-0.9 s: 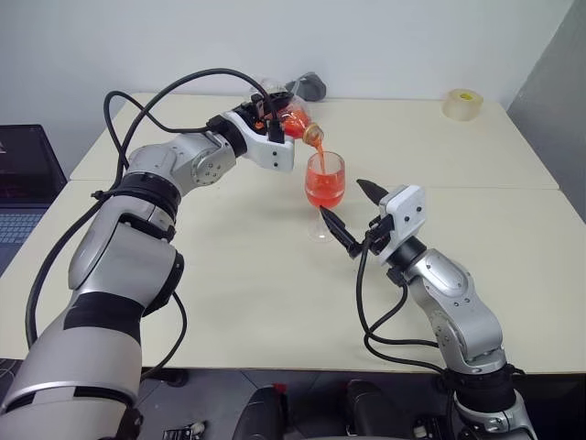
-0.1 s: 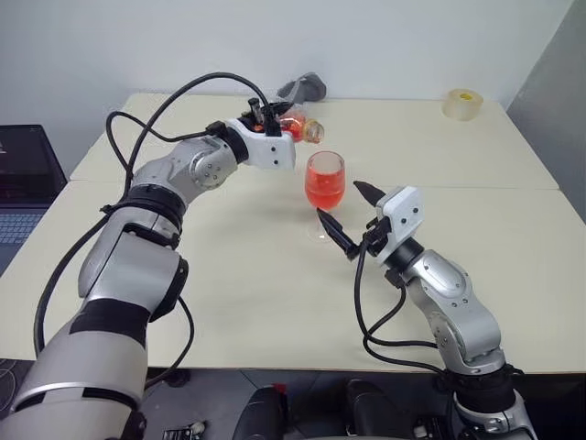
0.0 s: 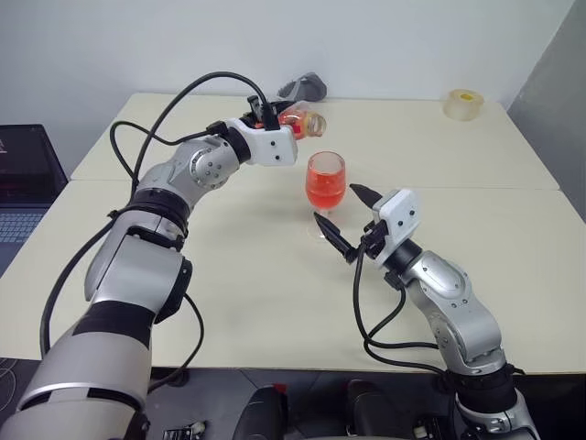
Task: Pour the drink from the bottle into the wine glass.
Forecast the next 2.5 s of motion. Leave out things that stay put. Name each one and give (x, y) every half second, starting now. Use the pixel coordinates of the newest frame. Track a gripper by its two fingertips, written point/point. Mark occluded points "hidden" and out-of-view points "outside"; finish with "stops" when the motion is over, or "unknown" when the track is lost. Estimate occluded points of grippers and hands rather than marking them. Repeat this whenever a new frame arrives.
plastic bottle of red drink: (284, 125) (254, 151) (225, 177) (211, 187) stops
left gripper: (296, 102)/(290, 136) (255, 135)/(263, 156) (214, 168)/(236, 175) (193, 185)/(229, 191) (185, 203)/(223, 210) (161, 225)/(205, 225)
right gripper: (313, 212)/(349, 184) (306, 226)/(337, 194) (299, 241)/(325, 203) (298, 248)/(322, 209) (315, 248)/(342, 215) (367, 227)/(402, 216)

